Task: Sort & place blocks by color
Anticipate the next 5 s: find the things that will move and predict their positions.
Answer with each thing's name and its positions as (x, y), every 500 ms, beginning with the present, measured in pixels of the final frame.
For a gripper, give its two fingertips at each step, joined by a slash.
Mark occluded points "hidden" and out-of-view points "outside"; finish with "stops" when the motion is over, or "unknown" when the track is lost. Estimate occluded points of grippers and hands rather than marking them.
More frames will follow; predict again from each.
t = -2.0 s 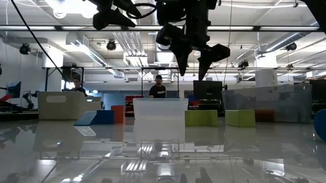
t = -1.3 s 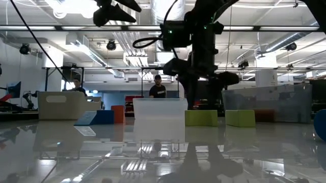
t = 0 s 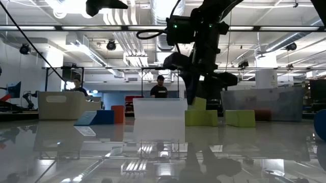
small green block: (197, 105) (173, 76) (172, 94) (158, 113) stops
dark blue block: (104, 117) (104, 117) (104, 117) (104, 117) (104, 117) (104, 117) (104, 117) (104, 117) (104, 117) (97, 103) (90, 88)
robot's left gripper: (127, 7)/outside (129, 2)/outside (129, 1)/outside (128, 6)/outside (117, 48)/(122, 40) (119, 80)/(120, 76) (103, 96)/(99, 92) (104, 114)/(102, 113) (109, 115)/(108, 115) (112, 91)/(112, 89) (96, 73)/(99, 73)
robot's right gripper: (190, 104)/(199, 107) (167, 74)/(174, 78) (168, 92)/(174, 94) (165, 82)/(175, 85) (183, 48)/(191, 53) (195, 35)/(203, 42) (204, 41)/(212, 48) (200, 40)/(209, 47) stops

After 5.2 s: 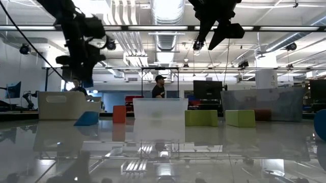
green rectangular block: (240, 118) (240, 118) (240, 118) (240, 118) (240, 118) (240, 118) (242, 118) (244, 117) (219, 108) (195, 99) (174, 97)
robot's left gripper: (85, 82)/(88, 82) (68, 100)/(72, 101) (67, 98)/(72, 99) (75, 89)/(80, 89) (100, 53)/(104, 50) (104, 39)/(108, 36) (106, 43)/(109, 39) (106, 43)/(109, 40) (110, 38)/(113, 34) (116, 28)/(119, 23) (116, 28)/(118, 23)
robot's right gripper: (200, 42)/(209, 49) (198, 41)/(207, 49) (198, 41)/(207, 49) (202, 27)/(212, 38) (219, 38)/(234, 46) (227, 85)/(247, 86) (234, 116)/(253, 115) (245, 123)/(255, 123) (214, 66)/(223, 69) (180, 77)/(186, 80) (170, 91)/(176, 93)

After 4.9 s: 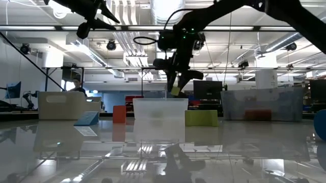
green rectangular block: (175, 91) (170, 111) stops
blue triangular block: (87, 119) (87, 119) (87, 119) (87, 119) (87, 119) (87, 119) (87, 119) (85, 112) (82, 99) (79, 87) hidden
robot's left gripper: (116, 28)/(118, 23) (118, 27)/(121, 21) (114, 30)/(117, 23) (81, 62)/(89, 56) (84, 103)/(93, 101) (83, 108)/(100, 106) (79, 119)/(98, 120) (83, 120)/(92, 120) (83, 74)/(90, 72) (78, 78)/(84, 77) (74, 93)/(80, 93)
robot's right gripper: (170, 91)/(177, 93) (168, 86)/(178, 88) (178, 48)/(187, 53) (191, 39)/(201, 45) (194, 47)/(204, 52) stops

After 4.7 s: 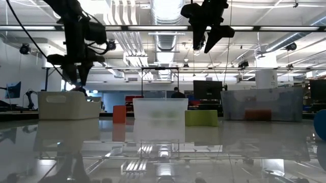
green arch block: (201, 118) (201, 118) (201, 118) (201, 118) (201, 118) (201, 118) (201, 118) (201, 118) (201, 114) (189, 91) (168, 64)
robot's left gripper: (76, 84)/(82, 84) (70, 96)/(75, 97) (67, 96)/(75, 97) (74, 87)/(81, 87) (100, 63)/(107, 60) (119, 47)/(125, 41) (123, 42)/(129, 35) stops
robot's right gripper: (195, 48)/(205, 53) (195, 48)/(205, 53) (195, 48)/(205, 53) (194, 47)/(204, 52) (194, 34)/(204, 44) (203, 39)/(202, 50) (198, 76)/(199, 84) (202, 113)/(204, 115) (205, 123)/(205, 124) (193, 92)/(194, 95) (168, 60)/(171, 64)

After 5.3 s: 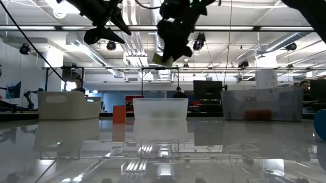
green arch block: (163, 60) (162, 85) (162, 106) (162, 115) stops
red-orange wedge block: (119, 114) (119, 114) (119, 114) (119, 114) (119, 114) (119, 114) (119, 114) (120, 114) (128, 98) (143, 50) (154, 6)
robot's left gripper: (124, 42)/(129, 35) (124, 42)/(129, 36) (123, 42)/(129, 36) (123, 43)/(129, 36) (124, 44)/(130, 36) (127, 65)/(128, 60) (123, 100)/(122, 98) (120, 111)/(120, 112) (123, 103)/(123, 103) (144, 30)/(144, 29) outside
robot's right gripper: (164, 62)/(167, 65) (162, 92)/(164, 93) (163, 100)/(167, 102) (169, 84)/(174, 87) (185, 19)/(188, 26) outside/(197, 1) outside outside/(196, 1) outside/(193, 3) outside/(176, 4) outside/(160, 2)

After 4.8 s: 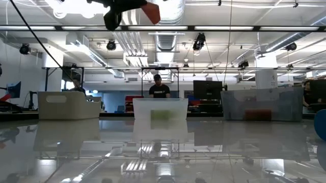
red-orange wedge block: (151, 12) (156, 3) (158, 4) (160, 5) (161, 4) (164, 6) (209, 47) (247, 83) (252, 99) (253, 110) (253, 114)
robot's left gripper: (145, 4)/(145, 4) outside (151, 2)/(151, 2) (152, 2)/(152, 2) (152, 1)/(152, 1) (152, 5)/outside (151, 8)/outside (150, 7)/outside (150, 7)/outside (150, 12)/outside (146, 18)/(149, 5)
robot's right gripper: outside/(163, 2) outside/(161, 6) (155, 3)/(159, 8) (156, 4)/(160, 9) (157, 5)/(159, 8) (161, 9)/(162, 12) (207, 57)/(208, 58) (248, 85)/(247, 86) (254, 104)/(254, 105) (245, 97)/(248, 97) (216, 47)/(225, 54)

